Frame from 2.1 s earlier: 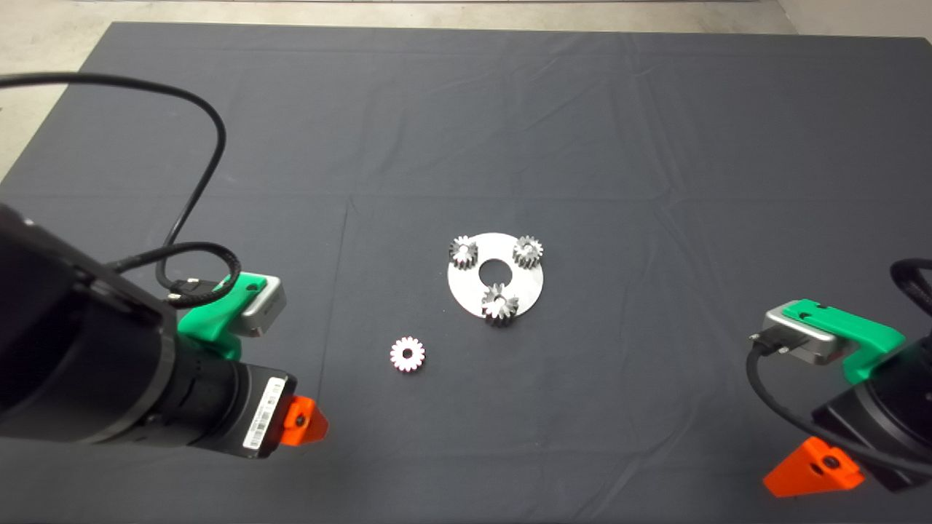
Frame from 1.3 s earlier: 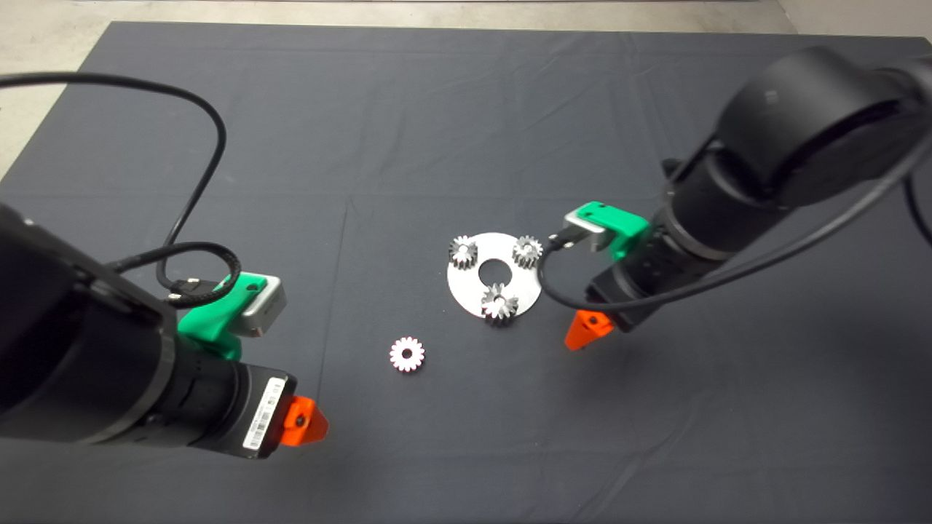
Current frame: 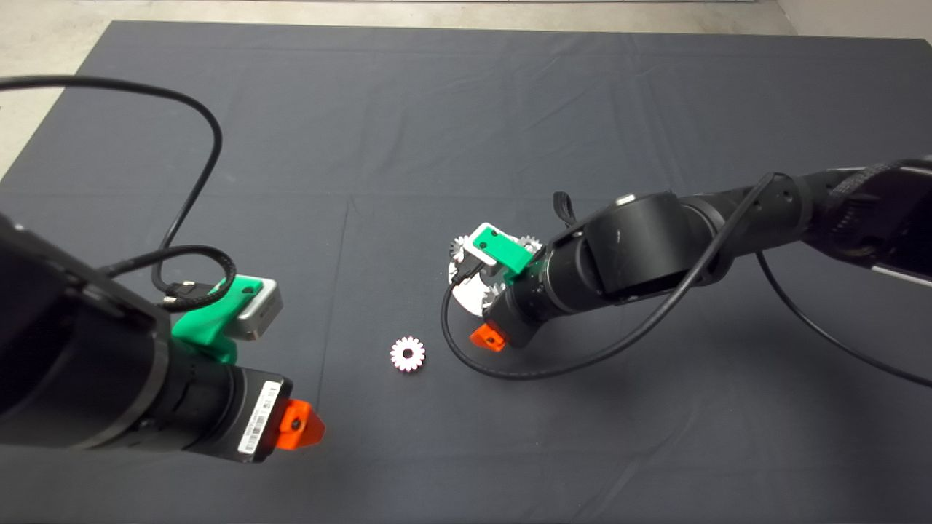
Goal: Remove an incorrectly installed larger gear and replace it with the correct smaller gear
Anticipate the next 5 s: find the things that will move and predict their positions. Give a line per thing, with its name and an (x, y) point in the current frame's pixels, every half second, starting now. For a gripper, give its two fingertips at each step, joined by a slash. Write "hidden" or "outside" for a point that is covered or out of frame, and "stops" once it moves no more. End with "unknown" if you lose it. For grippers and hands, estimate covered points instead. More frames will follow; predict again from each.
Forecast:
large silver gear: (498, 304) (498, 304) (498, 304) (498, 304) (498, 304) (498, 304) (498, 304) (498, 304) (498, 304) (498, 298) (503, 270)
robot's right gripper: (479, 334)/(521, 285) (485, 329)/(527, 283) (482, 329)/(525, 286) (480, 326)/(520, 287) (484, 321)/(519, 287) (485, 319)/(515, 289) (483, 324)/(509, 298) (487, 321)/(509, 299) (488, 321)/(509, 300) (488, 320)/(509, 299) (485, 282)/(507, 261)

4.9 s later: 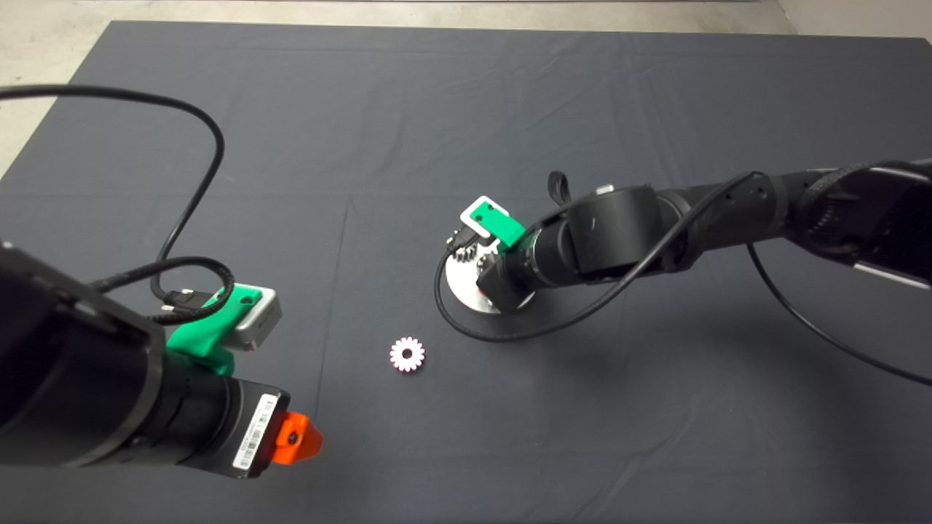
large silver gear: (495, 269) (557, 272) (620, 275) (661, 282) (661, 297) (661, 306) stops
robot's left gripper: (208, 426)/(309, 444) (209, 427)/(310, 444) (216, 413)/(315, 431) (312, 322)/(393, 336) (329, 306)/(406, 320) (332, 311)/(406, 322) (332, 315)/(405, 326) (337, 339)/(408, 348) (340, 339)/(411, 347) (366, 338)/(436, 347) (366, 344)/(435, 351)
robot's right gripper: (485, 288)/(506, 267) (505, 275)/(527, 255) (609, 283)/(633, 267) (643, 304)/(669, 289) (647, 309)/(676, 292) (656, 276)/(694, 255) (725, 288)/(775, 268) (798, 365)/(852, 343) stops

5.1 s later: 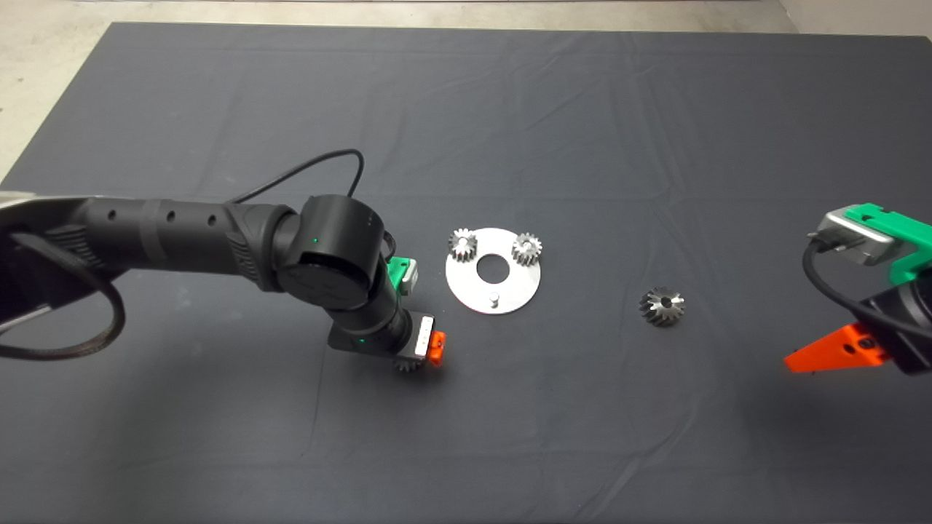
robot's left gripper: (367, 351)/(435, 359) (371, 350)/(436, 356) (382, 352)/(439, 359) (389, 356)/(438, 362) (393, 359)/(435, 365) (396, 355)/(431, 361) (397, 359)/(429, 365) (398, 360)/(424, 365) (398, 360)/(421, 365) (399, 360)/(421, 365) (440, 349)/(461, 359)

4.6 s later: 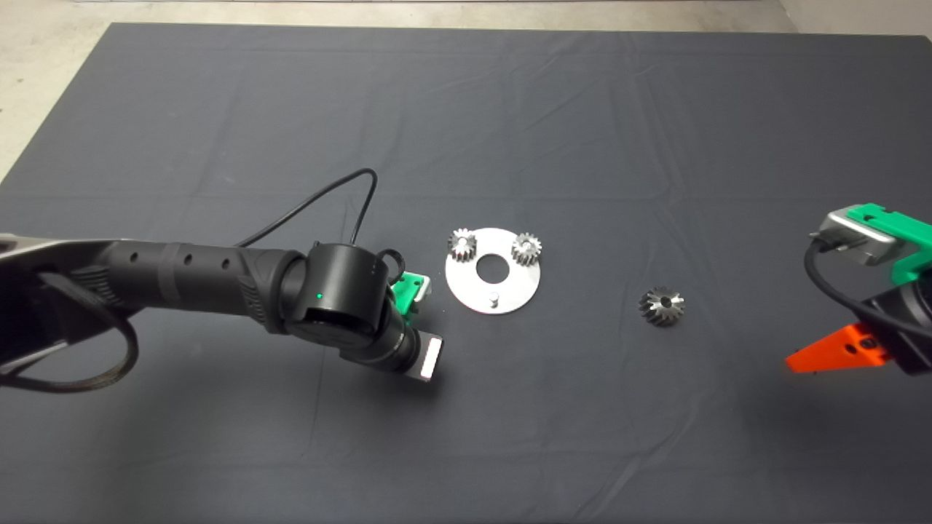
robot's left gripper: (401, 359)/(422, 364) (452, 350)/(473, 362) (479, 315)/(498, 331) (467, 277)/(484, 291) (466, 272)/(482, 286) (472, 283)/(488, 298) (477, 284)/(493, 298) stops

